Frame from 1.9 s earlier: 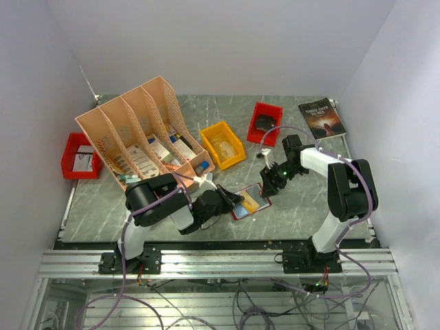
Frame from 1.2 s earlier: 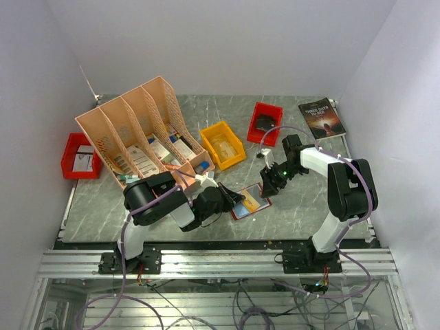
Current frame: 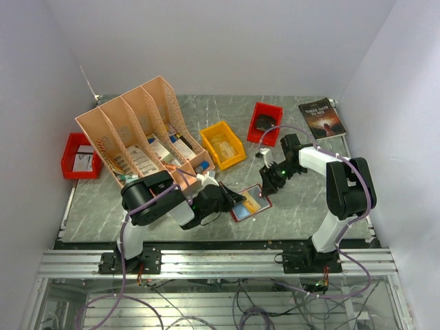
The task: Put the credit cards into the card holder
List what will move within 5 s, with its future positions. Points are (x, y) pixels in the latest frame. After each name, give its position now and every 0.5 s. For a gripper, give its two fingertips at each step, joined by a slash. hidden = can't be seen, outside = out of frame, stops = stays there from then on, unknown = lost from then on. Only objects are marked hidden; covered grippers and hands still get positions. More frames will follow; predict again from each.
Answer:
robot's left gripper: (245, 199)/(245, 199) (245, 199)/(245, 199) (245, 200)/(245, 200) (247, 200)/(247, 200) (246, 199)/(247, 199) (246, 199)/(247, 199) (247, 199)/(247, 198) (246, 199)/(247, 198) (246, 199)/(247, 198) (243, 194)/(245, 193) (211, 175)/(222, 176)
robot's right gripper: (262, 195)/(265, 191) (261, 195)/(264, 191) (260, 195)/(263, 192) (260, 196)/(263, 192) (261, 192)/(266, 185) (251, 212)/(251, 211) (241, 210)/(241, 208) (245, 206)/(245, 205) (253, 201)/(253, 200) (256, 195)/(256, 190) (258, 185)/(259, 179)

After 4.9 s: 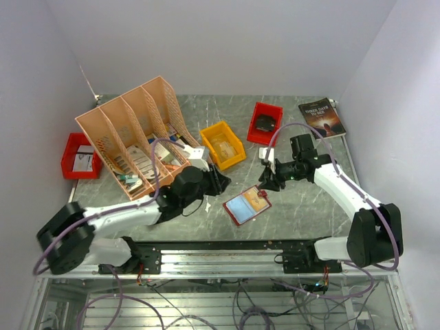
gold card with black stripe: (223, 146) (223, 146) (223, 146) (223, 146) (223, 146) (223, 146) hidden hidden hidden hidden (231, 172)
yellow bin: (223, 145) (223, 145) (223, 145) (223, 145) (223, 145) (223, 145) (228, 154) (233, 164) (233, 165) (233, 167) (233, 169)
robot's left gripper: (225, 179)/(229, 179) (186, 174)/(205, 176) (186, 190)/(203, 191) (186, 192)/(201, 192) (186, 194)/(201, 194) (185, 194)/(200, 194) (186, 194)/(200, 194) (188, 196)/(202, 195) (201, 202)/(210, 201) (215, 202)/(219, 202) (221, 200)/(225, 199)
robot's right gripper: (258, 187)/(258, 181) (254, 170)/(255, 159) (242, 158)/(237, 140) (230, 154)/(225, 140) (224, 152)/(221, 138) (225, 151)/(225, 150) (230, 165)/(229, 164) (227, 173)/(225, 169) (233, 169)/(231, 157) (233, 174)/(232, 163) (233, 175)/(232, 168)

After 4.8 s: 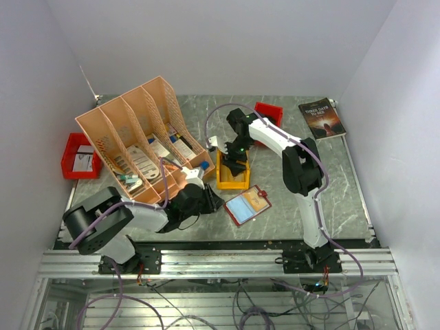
robot's left gripper: (219, 201)/(223, 200) (224, 198)/(228, 198) (225, 197)/(229, 197) (225, 194)/(229, 193) (215, 191)/(219, 191) (200, 185)/(212, 190) (209, 179)/(220, 190) (219, 180)/(226, 188) (220, 178)/(228, 189) (225, 172)/(230, 180) (230, 170)/(231, 171)
robot's right gripper: (233, 176)/(232, 165) (232, 176)/(231, 172) (231, 177)/(231, 174) (231, 183)/(231, 182) (233, 167)/(233, 166) stops

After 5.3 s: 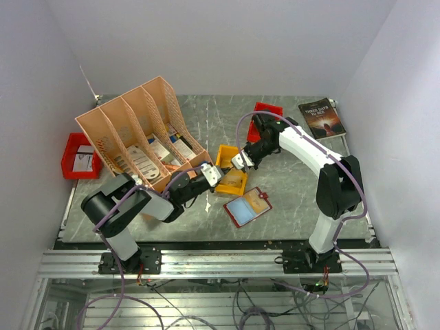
gold card with black stripe: (231, 170) (230, 169) (226, 164) (224, 170) (229, 185) (233, 195) (235, 195) (240, 192) (249, 181) (255, 185) (258, 198)
robot's left gripper: (230, 169)/(230, 169) (228, 168)/(228, 168) (222, 163)/(222, 163) (218, 166)/(218, 166) (224, 181)/(224, 181) (230, 192)/(230, 192) (232, 191)/(232, 191) (231, 189)/(232, 189) (211, 196)/(213, 197) (221, 211)/(223, 211) (225, 199)/(225, 199)
robot's right gripper: (235, 166)/(234, 165) (235, 170)/(231, 165) (233, 166)/(228, 153) (242, 157)/(240, 140) (248, 192)/(243, 176) (243, 186)/(240, 177) (241, 189)/(240, 188) (241, 189)/(241, 189) (254, 168)/(254, 168) (262, 193)/(262, 193) (261, 193)/(261, 192)

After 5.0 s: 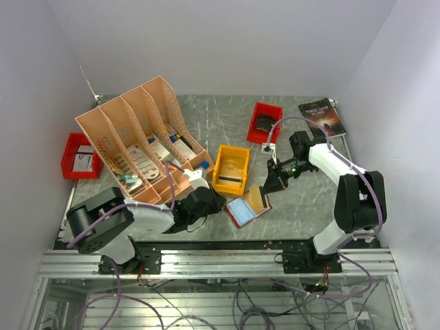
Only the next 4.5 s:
gold card with black stripe: (258, 198) (257, 194) (256, 193) (255, 199) (255, 200) (254, 202) (253, 204) stops
yellow bin: (231, 170) (231, 155) (232, 144) stops
robot's left gripper: (225, 199)/(225, 199) (233, 182)/(233, 182) (236, 161)/(236, 161) (242, 192)/(243, 192) (239, 211)/(239, 211) (236, 213)/(236, 213) stops
robot's right gripper: (261, 193)/(261, 192) (261, 191)/(261, 191) (258, 188)/(258, 188) (257, 194)/(257, 194) (257, 195)/(257, 195) (256, 197)/(256, 197) (255, 198)/(255, 198) (255, 200)/(255, 200) stops

